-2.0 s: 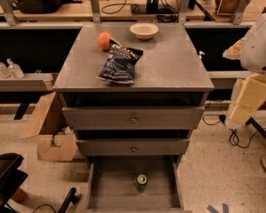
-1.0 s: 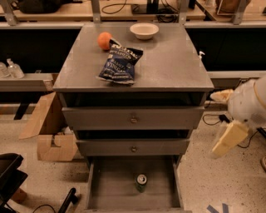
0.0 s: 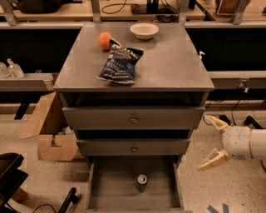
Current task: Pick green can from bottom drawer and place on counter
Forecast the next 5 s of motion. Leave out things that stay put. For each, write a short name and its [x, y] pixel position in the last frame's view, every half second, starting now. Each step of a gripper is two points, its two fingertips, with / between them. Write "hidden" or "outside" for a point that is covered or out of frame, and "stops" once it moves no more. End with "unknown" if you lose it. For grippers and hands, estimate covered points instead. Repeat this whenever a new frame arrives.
robot gripper: [205, 117]/[198, 168] [197, 127]/[189, 176] [189, 136]/[180, 184] [181, 145]/[172, 190] [173, 150]/[165, 192] [165, 156]/[158, 194] [160, 160]/[153, 195] [156, 161]/[150, 194] [152, 165]/[147, 193] [147, 170]/[142, 191] [141, 175]/[138, 188]

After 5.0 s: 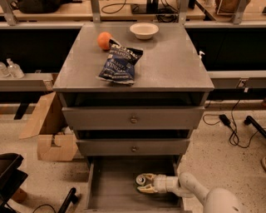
green can: [140, 183] [140, 184] [140, 184] [147, 181] [152, 176] [156, 169] [160, 163] [162, 160] [170, 151] [183, 118] [189, 88]
robot gripper: [141, 175]/[138, 188] [141, 175]/[137, 189] [140, 175]/[137, 189] [147, 171]/[144, 187] [152, 166]/[149, 182] [156, 159]/[152, 176] [160, 152]/[156, 169] [163, 149]/[158, 166] [170, 139]/[165, 156] [184, 107]/[177, 123] [190, 77]/[182, 90]

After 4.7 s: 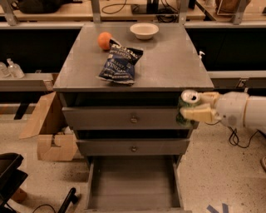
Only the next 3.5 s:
green can: [187, 108] [189, 78] [185, 59] [179, 50] [174, 50] stops
robot gripper: [189, 96]/[181, 111] [191, 67]/[182, 80] [186, 49]/[178, 59] [179, 41]/[172, 48] [175, 41]/[168, 47] [174, 41]/[167, 47] [174, 41]/[167, 47] [174, 39]/[164, 50]

